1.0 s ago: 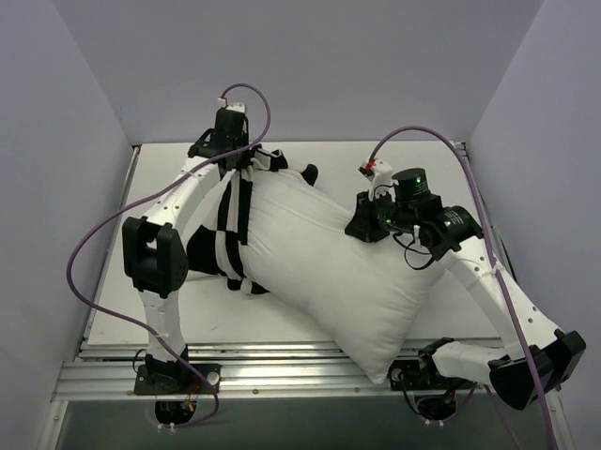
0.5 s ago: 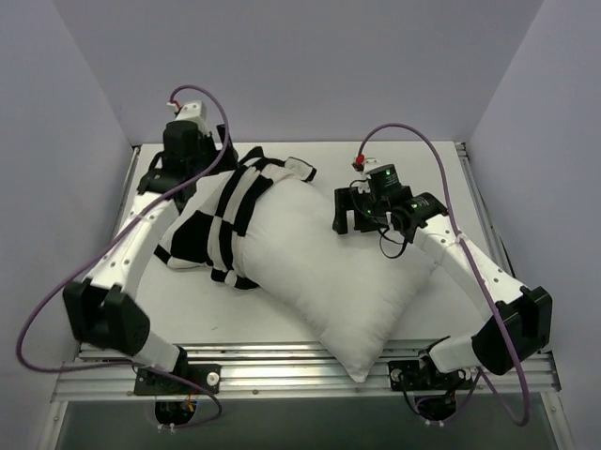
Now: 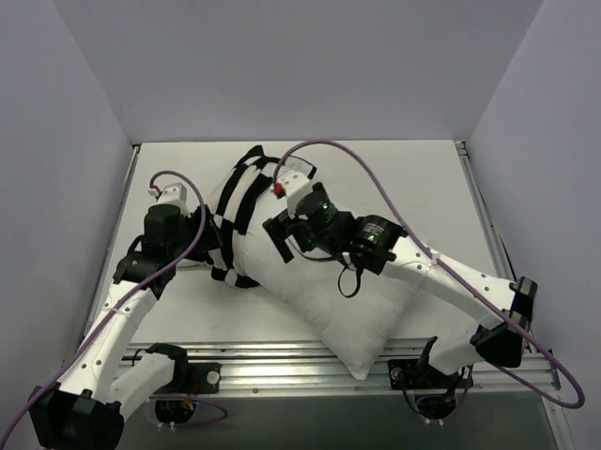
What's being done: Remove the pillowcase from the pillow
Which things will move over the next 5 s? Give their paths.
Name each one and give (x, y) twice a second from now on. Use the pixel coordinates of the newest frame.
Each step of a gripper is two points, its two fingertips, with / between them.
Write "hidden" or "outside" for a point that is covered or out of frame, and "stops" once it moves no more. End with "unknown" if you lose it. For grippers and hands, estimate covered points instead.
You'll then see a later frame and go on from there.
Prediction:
white pillow: (317, 260) (317, 255) (323, 248) (329, 248) (339, 251) (363, 257) (367, 241) (380, 204) (379, 208) (371, 226) (362, 230)
black and white checkered pillowcase: (227, 217) (229, 216) (240, 208) (245, 207) (254, 216) (257, 229) (241, 248) (219, 227) (217, 223) (222, 228) (220, 230)
robot's left gripper: (191, 238)/(221, 232) (189, 248)/(218, 239) (204, 244)/(232, 238) (226, 231)/(248, 230) (229, 218)/(229, 218) (218, 200)/(218, 200) (187, 219)/(187, 219) (149, 185)/(149, 185) (156, 195)/(156, 195) (184, 260)/(212, 249) (153, 215)/(186, 202)
robot's right gripper: (278, 242)/(310, 216) (268, 267)/(288, 242) (281, 237)/(283, 235) (280, 237)/(282, 235) (296, 225)/(299, 223) (337, 215)/(339, 214) (369, 204)/(372, 202) (382, 154)/(386, 154) (390, 147)/(394, 148) (348, 192)/(362, 194) (368, 155)/(407, 161)

